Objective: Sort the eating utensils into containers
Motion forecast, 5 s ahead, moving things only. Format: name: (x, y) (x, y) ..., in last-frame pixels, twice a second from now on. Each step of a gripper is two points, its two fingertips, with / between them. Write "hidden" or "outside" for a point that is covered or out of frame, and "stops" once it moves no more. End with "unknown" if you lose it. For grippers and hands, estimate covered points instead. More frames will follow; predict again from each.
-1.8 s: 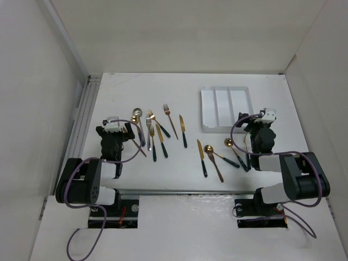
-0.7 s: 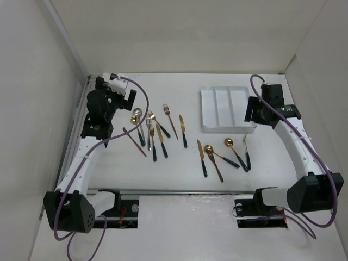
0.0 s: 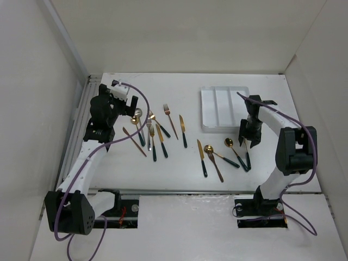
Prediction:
gold fork with green handle: (247, 152) (245, 153) (243, 153) (239, 134) (233, 120) (227, 108) stops
gold spoon with green handle: (237, 154) (233, 155) (229, 155) (229, 154) (229, 154) (229, 154) (229, 154) (229, 154) (228, 154) (227, 138) (237, 116)
gold spoon with green handle: (222, 156) (217, 157) stops
robot's left gripper: (113, 91)/(134, 100) (115, 92)/(135, 100) (114, 91)/(135, 99) (115, 92)/(136, 99) (121, 105)/(141, 110) (122, 107)/(141, 111) (120, 106)/(139, 110) (121, 106)/(141, 111) (119, 105)/(140, 110) (120, 111)/(140, 114) (122, 117)/(140, 116)
robot's right gripper: (241, 146)/(250, 147) (242, 154)/(247, 155) (244, 155)/(244, 155) (240, 128)/(240, 128) (232, 100)/(232, 100) (225, 109)/(231, 109) (230, 111)/(241, 113) (223, 151)/(232, 153) (226, 158)/(227, 158) (227, 141)/(228, 141) (240, 106)/(241, 106)

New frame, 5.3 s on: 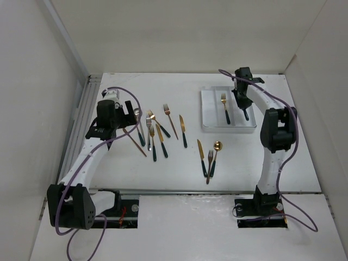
copper knife: (134, 142) (134, 142) (134, 142) (134, 142) (134, 142) (134, 142) (131, 136) (132, 105) (144, 93) (144, 95) (170, 92)
robot's left gripper: (117, 119)/(135, 116) (116, 124)/(129, 119) (119, 126)/(133, 121) (134, 139)/(144, 134) (132, 147)/(140, 143) (131, 143)/(133, 142) (132, 142)/(133, 141) (132, 105)/(134, 104) (145, 96)/(146, 96) (146, 100)/(147, 100) (136, 104)/(154, 100)
robot's right gripper: (244, 108)/(244, 108) (239, 111)/(249, 109) (239, 94)/(252, 94) (222, 109)/(235, 109) (228, 108)/(242, 109) (232, 111)/(247, 112) (226, 113)/(240, 113) (176, 121)/(190, 115) (148, 117)/(158, 112) (144, 113)/(146, 112) (153, 113)/(153, 113)

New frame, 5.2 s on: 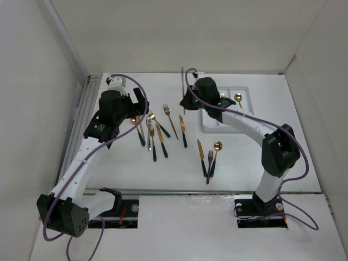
copper knife: (183, 91) (208, 108) (210, 109) stops
gold spoon with green handle: (138, 131) (138, 131) (138, 131) (138, 131) (138, 131) (138, 131) (137, 132) (132, 124) (127, 116) (130, 106) (135, 102)
robot's left gripper: (128, 105)/(148, 102) (123, 113)/(144, 111) (124, 119)/(144, 118) (131, 126)/(142, 125) (138, 129)/(141, 128) (136, 131)/(139, 130) (137, 134)/(142, 133) (137, 134)/(138, 133) (127, 120)/(128, 119) (134, 93)/(135, 93) (139, 98)/(141, 98)
robot's right gripper: (180, 103)/(180, 103) (208, 115)/(209, 115) (210, 112)/(211, 112) (208, 111)/(215, 111) (209, 93)/(219, 93) (210, 97)/(219, 96) (211, 96)/(220, 96) (213, 96)/(222, 96) (181, 105)/(198, 99) (145, 114)/(155, 107) (138, 114)/(145, 109)

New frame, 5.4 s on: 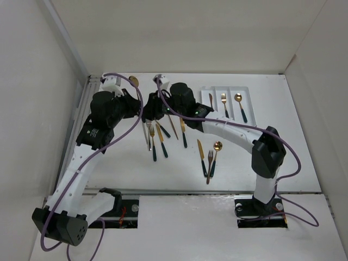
gold spoon with green handle: (138, 99) (145, 100) (232, 84) (240, 106) (241, 110) (240, 111) (240, 111) (240, 111) (240, 111) (240, 111) hidden
silver spoon: (143, 126) (143, 126) (143, 126) (143, 126) (143, 126) (143, 126) (143, 126) (143, 126) (142, 125) (140, 119) (135, 98)
robot's left gripper: (139, 102)/(140, 101) (132, 103)/(148, 101) (133, 109)/(152, 109) (134, 119)/(153, 120) (136, 122)/(148, 122) (139, 128)/(142, 127) (140, 121)/(143, 121) (141, 123)/(145, 123) (143, 124)/(144, 124) (139, 123)/(140, 123) (136, 90)/(137, 90)
robot's right gripper: (138, 113)/(140, 112) (141, 114)/(141, 114) (229, 95)/(230, 95) (239, 115)/(240, 115) (237, 116)/(246, 116) (238, 100)/(249, 100) (237, 101)/(247, 101) (236, 102)/(247, 102) (237, 103)/(247, 103) (228, 102)/(240, 101) (160, 110)/(174, 101)

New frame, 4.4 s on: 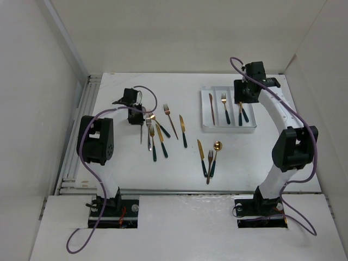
silver spoon: (141, 125) (134, 100) (140, 93) (141, 101) (158, 99) (190, 94) (216, 101) (240, 109) stops
robot's left gripper: (142, 123)/(143, 123) (134, 98)/(135, 98) (140, 91)/(141, 91) (141, 98)/(143, 98) (130, 99)/(149, 99) (133, 108)/(152, 109) (133, 119)/(151, 121) (134, 122)/(150, 123) (137, 129)/(148, 130) (140, 133)/(148, 135) (143, 134)/(151, 135)
robot's right gripper: (235, 102)/(246, 102) (176, 106)/(192, 98) (143, 109)/(154, 102) (138, 111)/(142, 109) (140, 111)/(140, 111) (213, 94)/(213, 94) (239, 104)/(239, 104) (238, 110)/(242, 109) (240, 102)/(247, 102) (235, 103)/(243, 102) (238, 104)/(246, 104)

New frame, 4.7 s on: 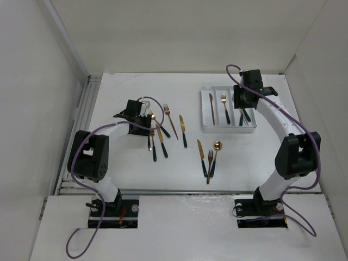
silver fork: (149, 134) (148, 134) (147, 134) (146, 134) (146, 134) (145, 133) (141, 131) (142, 94) (145, 94) (147, 95) (156, 96)
robot's left gripper: (141, 132)/(149, 134) (144, 134)/(150, 135) (144, 133)/(150, 134) (146, 129)/(150, 130) (143, 135)/(148, 136) (146, 133)/(148, 133) (142, 130)/(143, 130) (143, 93)/(144, 93) (147, 93)/(149, 93) (148, 96)/(150, 96) (147, 101)/(154, 101)
robot's right gripper: (236, 106)/(244, 105) (238, 104)/(246, 104) (239, 104)/(247, 104) (240, 103)/(248, 103) (241, 105)/(248, 105) (242, 105)/(250, 104) (235, 104)/(243, 103) (160, 104)/(171, 98) (144, 104)/(151, 100) (144, 106)/(144, 106) (150, 108)/(150, 108)

